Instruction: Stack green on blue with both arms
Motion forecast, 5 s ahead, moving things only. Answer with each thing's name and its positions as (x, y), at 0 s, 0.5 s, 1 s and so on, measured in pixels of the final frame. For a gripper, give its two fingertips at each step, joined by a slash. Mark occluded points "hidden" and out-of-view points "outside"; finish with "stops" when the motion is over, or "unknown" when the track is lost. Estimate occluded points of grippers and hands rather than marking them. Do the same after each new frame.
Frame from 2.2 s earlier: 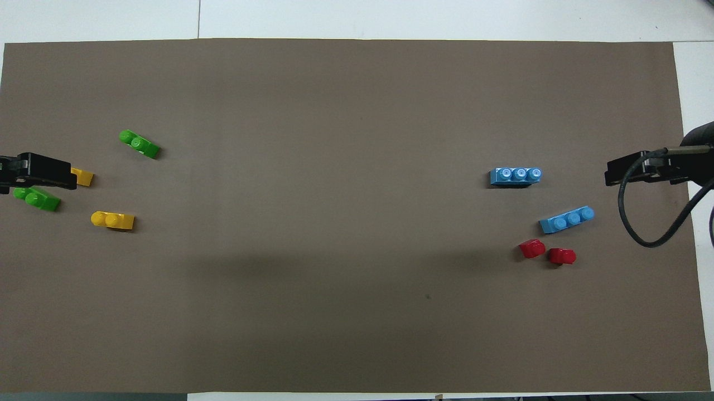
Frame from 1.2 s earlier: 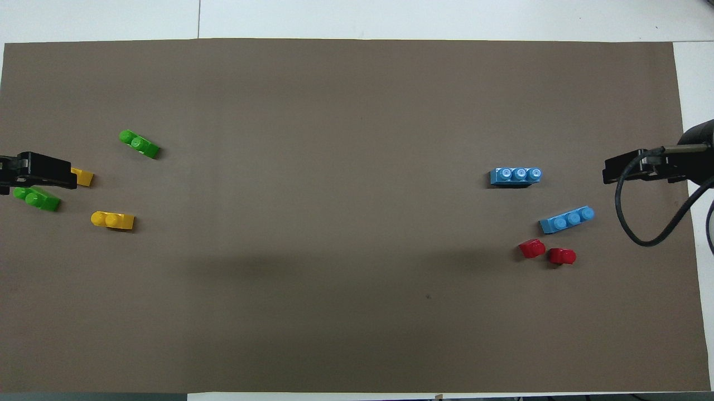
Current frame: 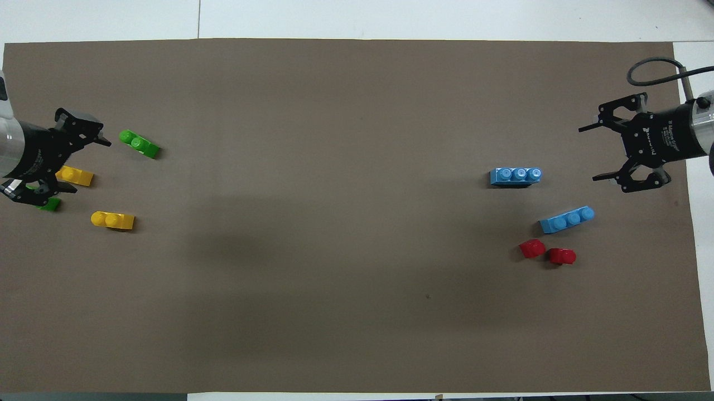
green brick: (139, 144) (139, 144) (139, 144) (139, 144) (139, 144) (139, 144) (139, 144) (139, 143) (139, 138) (168, 145) (232, 164)
blue brick: (515, 176) (515, 176) (515, 176) (515, 176) (515, 176) (515, 175) (512, 167) (474, 161) (376, 165) (349, 188) (341, 204)
robot's left gripper: (100, 143)/(67, 186) (115, 129)/(93, 171) (123, 122)/(103, 161) (129, 118)/(110, 154) (127, 118)/(109, 153) (135, 122)/(118, 157) (135, 126)/(121, 155) (136, 133)/(130, 145) (137, 128)/(132, 142) (152, 133)/(149, 149) (222, 154)/(221, 170)
robot's right gripper: (596, 175)/(583, 131) (574, 175)/(565, 134) (558, 187)/(551, 148) (544, 191)/(538, 155) (536, 188)/(531, 153) (526, 181)/(523, 160) (527, 177)/(524, 163) (496, 156)/(491, 140) (391, 171)/(390, 154) (357, 199)/(358, 184) (353, 214)/(353, 200)

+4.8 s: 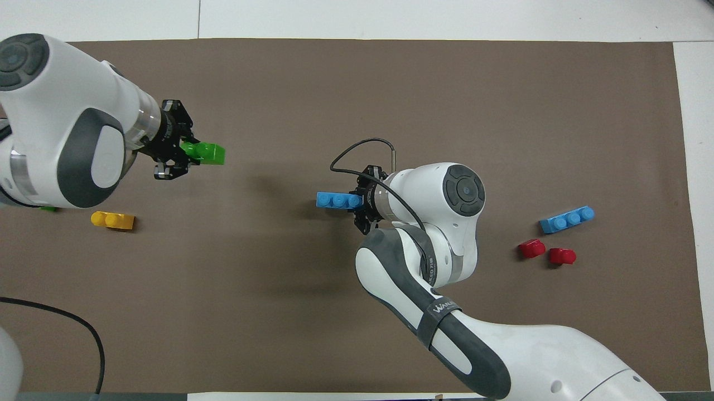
green brick: (203, 153) (273, 181) (312, 201) (327, 206) hidden hidden (336, 205) stops
robot's left gripper: (195, 144)/(193, 160) (265, 174)/(265, 190) (302, 193)/(303, 209) (319, 199)/(320, 214) (323, 198)/(325, 213) (324, 197)/(325, 212) (301, 166)/(301, 208) (237, 139)/(231, 184) (187, 132)/(162, 171) (154, 140)/(108, 162) (120, 162)/(63, 169)
robot's right gripper: (352, 209)/(353, 195) (354, 215)/(354, 201) (355, 215)/(355, 201) (355, 215)/(355, 201) (355, 215)/(355, 201) (355, 214)/(355, 200) (360, 219)/(362, 187) (404, 207)/(403, 168) (502, 202)/(479, 162) (617, 196)/(566, 175) (684, 196)/(622, 198)

